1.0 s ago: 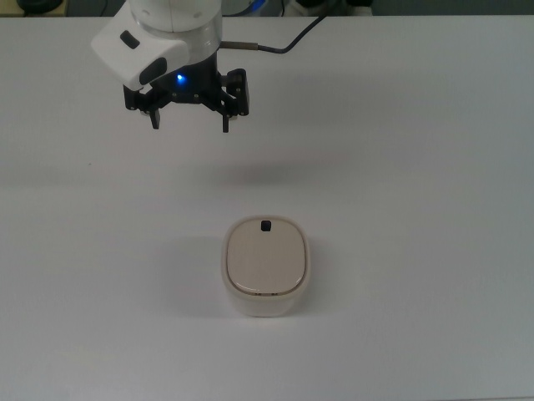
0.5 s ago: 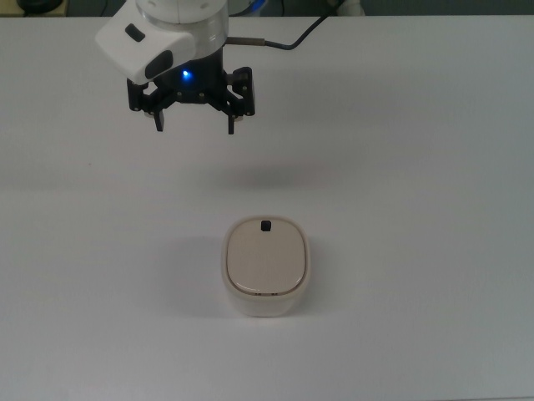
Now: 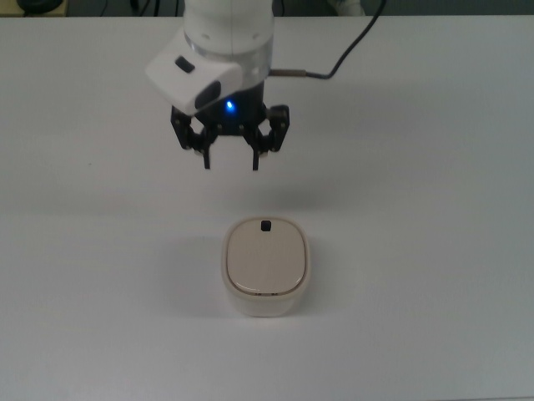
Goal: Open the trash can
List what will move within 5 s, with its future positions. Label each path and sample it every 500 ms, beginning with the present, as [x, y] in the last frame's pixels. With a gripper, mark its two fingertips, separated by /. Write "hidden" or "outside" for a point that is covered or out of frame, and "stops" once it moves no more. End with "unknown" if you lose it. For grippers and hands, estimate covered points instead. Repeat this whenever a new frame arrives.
beige trash can lid: [266, 256] [266, 256] [266, 256] [266, 257] [266, 256] [267, 269] [267, 274] stops
gripper: [209, 164]/[254, 165] [251, 210]/[262, 211] [264, 218]/[265, 218] [261, 229]/[262, 229] [262, 229]/[262, 229] [220, 159]/[246, 163] [190, 132]/[248, 138] [172, 131]/[234, 137] [168, 130]/[231, 137] stops

